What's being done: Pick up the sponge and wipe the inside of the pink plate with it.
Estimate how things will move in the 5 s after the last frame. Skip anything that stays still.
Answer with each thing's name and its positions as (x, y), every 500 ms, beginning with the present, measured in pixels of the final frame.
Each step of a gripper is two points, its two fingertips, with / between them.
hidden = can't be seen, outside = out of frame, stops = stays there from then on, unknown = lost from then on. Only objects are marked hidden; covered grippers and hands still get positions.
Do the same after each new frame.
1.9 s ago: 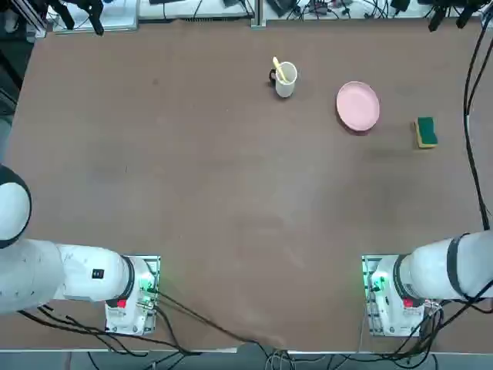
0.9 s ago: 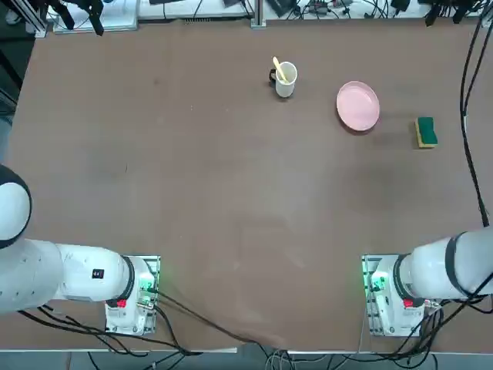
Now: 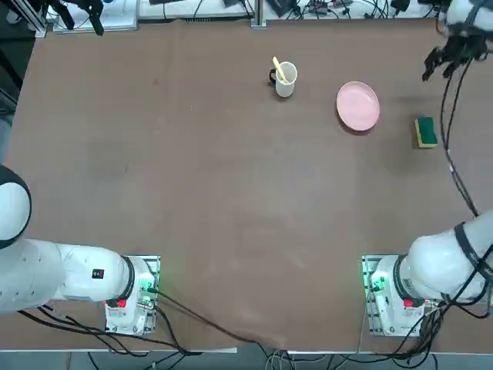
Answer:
green and yellow sponge: (426, 133) (426, 133) (426, 133) (426, 133) (426, 133) (426, 132) (428, 126) (410, 101) (367, 104) (363, 109) (361, 113)
right gripper: (425, 79)/(446, 76) (417, 116)/(434, 115) (417, 126)/(434, 125) (420, 131)/(438, 129) (420, 133)/(438, 133) (421, 134)/(436, 132) (422, 129)/(435, 126) (403, 103)/(415, 99) (360, 106)/(373, 103) (357, 111)/(369, 109) (355, 115)/(367, 113)

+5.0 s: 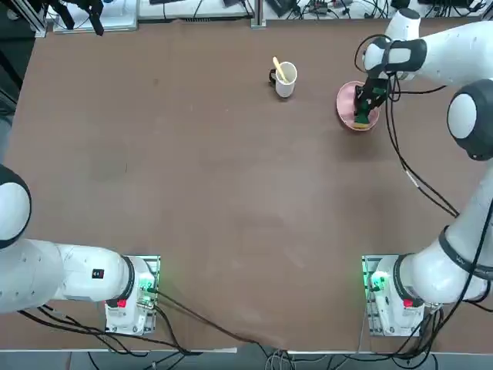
green and yellow sponge: (361, 113) (366, 111) (367, 106) (363, 101) (356, 102) (350, 104) (351, 106) (359, 106) (367, 107) (357, 100) (350, 102)
right gripper: (355, 115)/(367, 113) (360, 112)/(372, 109) (361, 107)/(373, 105) (357, 103)/(369, 101) (350, 104)/(363, 102) (344, 107)/(356, 104) (344, 108)/(357, 106) (352, 109)/(365, 107) (360, 110)/(373, 108) (350, 102)/(362, 101) (343, 104)/(356, 104)

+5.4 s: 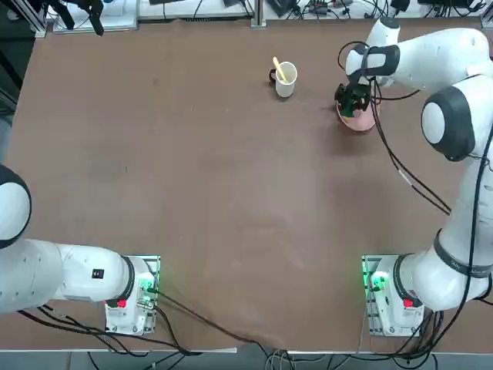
green and yellow sponge: (347, 106) (358, 116) (368, 113) (363, 105) (358, 97) (367, 90) (400, 97) (422, 112) (425, 118) stops
right gripper: (340, 108)/(353, 109) (351, 116)/(364, 118) (362, 113)/(374, 116) (356, 105)/(369, 105) (352, 97)/(365, 96) (360, 93)/(372, 91) (392, 99)/(405, 98) (414, 114)/(428, 113) (417, 118)/(433, 117) (415, 111)/(433, 110) (423, 69)/(441, 69)

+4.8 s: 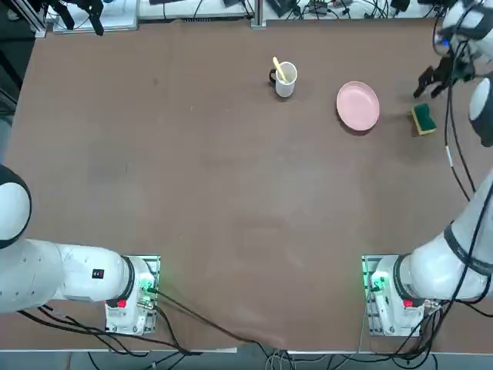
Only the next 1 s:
right gripper: (416, 96)/(433, 96) (431, 42)/(449, 42) outside

